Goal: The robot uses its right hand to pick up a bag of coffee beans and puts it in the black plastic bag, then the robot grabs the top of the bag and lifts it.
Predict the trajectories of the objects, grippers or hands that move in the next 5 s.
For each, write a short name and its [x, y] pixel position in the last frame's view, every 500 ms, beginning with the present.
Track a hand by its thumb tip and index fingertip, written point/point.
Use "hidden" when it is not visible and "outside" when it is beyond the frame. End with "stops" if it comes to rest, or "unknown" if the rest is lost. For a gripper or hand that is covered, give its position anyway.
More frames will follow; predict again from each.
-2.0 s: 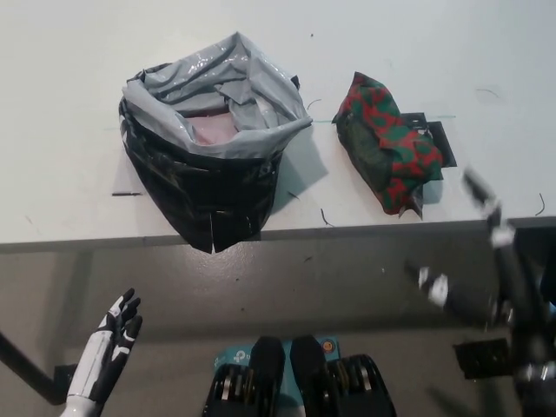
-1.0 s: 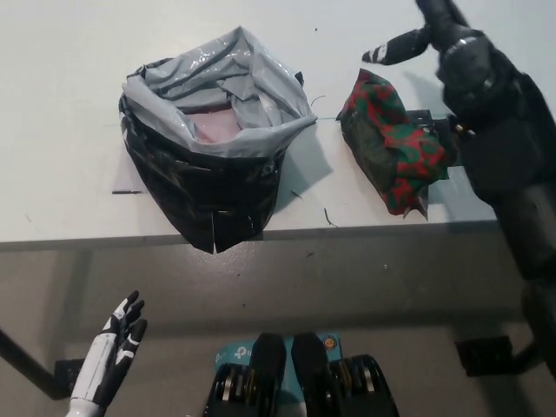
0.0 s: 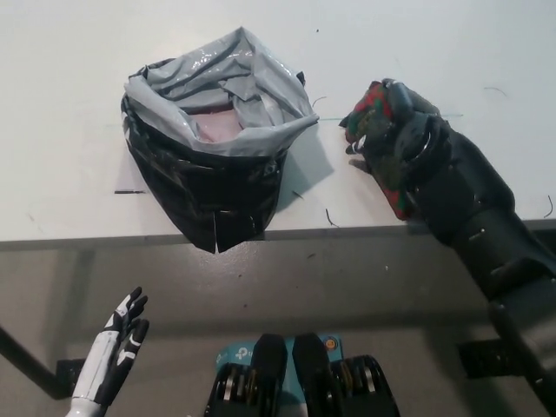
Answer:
red and green coffee bean bag: [394, 148] [397, 149] [401, 146] [383, 89] [361, 33] [313, 15] [261, 34] [235, 49] [222, 54] [180, 68] [183, 71]
left robot hand: [146, 321]/[140, 288] [149, 322]/[141, 289] [148, 318]/[141, 286] [148, 318]/[141, 285] [147, 317]/[143, 285] [152, 319]/[149, 287] [168, 321]/[164, 286] [189, 322]/[185, 281] [202, 323]/[194, 279] [214, 327]/[200, 279] [216, 325]/[201, 277]
right robot hand: [347, 151]/[381, 84] [361, 142]/[394, 91] [376, 129]/[412, 92] [361, 61]/[405, 22] [352, 8]/[396, 0] outside outside [208, 3]/[248, 0] [193, 13]/[233, 0] [149, 39]/[184, 0] [154, 46]/[185, 0]

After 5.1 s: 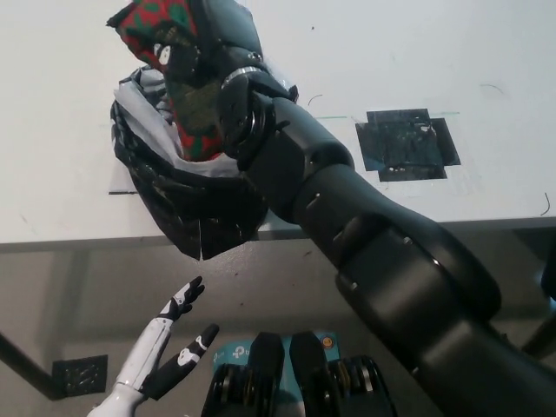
red and green coffee bean bag: [184, 72] [204, 83] [205, 84] [205, 84] [205, 84] [205, 84] [205, 84] [205, 84] [206, 84] stops
left robot hand: [216, 325]/[201, 277] [216, 319]/[202, 272] [220, 314]/[205, 266] [221, 315]/[208, 267] [219, 316]/[207, 270] [221, 320]/[207, 273] [222, 321]/[206, 274] [219, 323]/[205, 277] stops
right robot hand: [156, 48]/[185, 0] [202, 94]/[201, 15] [223, 96]/[222, 11] [260, 19]/[282, 0] outside [255, 105]/[233, 0] [255, 187]/[207, 89] [275, 197]/[224, 116] [274, 173]/[230, 94] [262, 167]/[231, 80] [271, 181]/[249, 98]

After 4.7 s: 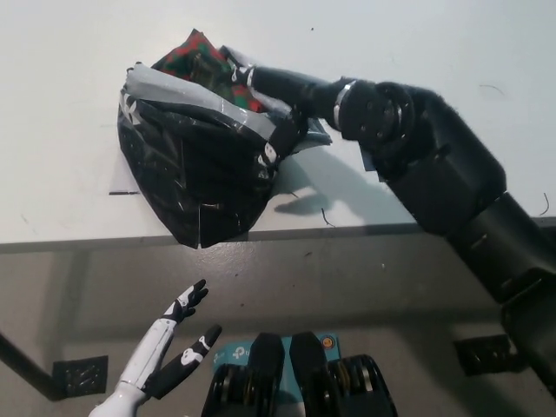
red and green coffee bean bag: [207, 83] [211, 82] [217, 76] hidden hidden hidden hidden hidden hidden hidden hidden
black plastic bag: [212, 142] [212, 140] [210, 129] [213, 102] [213, 79] [221, 59] [220, 54] [212, 42] [202, 22] [170, 3] [178, 59]
left robot hand: [219, 326]/[204, 280] [218, 322]/[204, 277] [222, 319]/[205, 272] [222, 316]/[207, 268] [221, 316]/[209, 268] [221, 314]/[211, 267] [224, 314]/[215, 266] [226, 315]/[219, 268] [231, 320]/[225, 271] [242, 326]/[239, 277] [250, 328]/[248, 278]
right robot hand: [260, 166]/[232, 79] [279, 190]/[261, 111] [276, 162]/[276, 89] [262, 85]/[255, 24] [252, 50]/[248, 7] outside outside outside outside outside [198, 57]/[182, 0]

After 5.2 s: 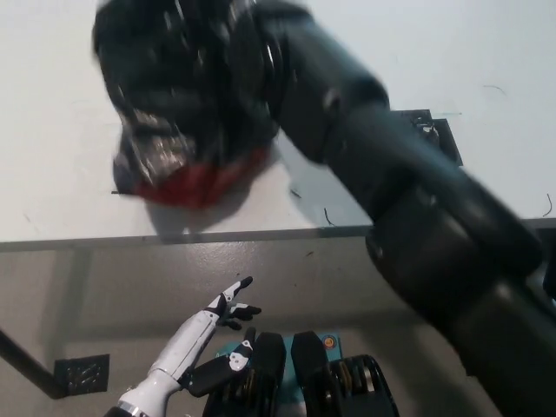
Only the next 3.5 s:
black plastic bag: [189, 97] [198, 140] [219, 122] stops
left robot hand: [253, 328]/[252, 278] [259, 337]/[261, 285] [256, 336]/[260, 286] [254, 334]/[261, 287] [248, 336]/[259, 291] [245, 348]/[252, 295] [239, 328]/[235, 291] [208, 310]/[206, 278]
right robot hand: [198, 57]/[182, 0] [222, 123]/[205, 58] [260, 113]/[256, 45] outside outside outside [421, 218]/[465, 152] [426, 381]/[446, 289]

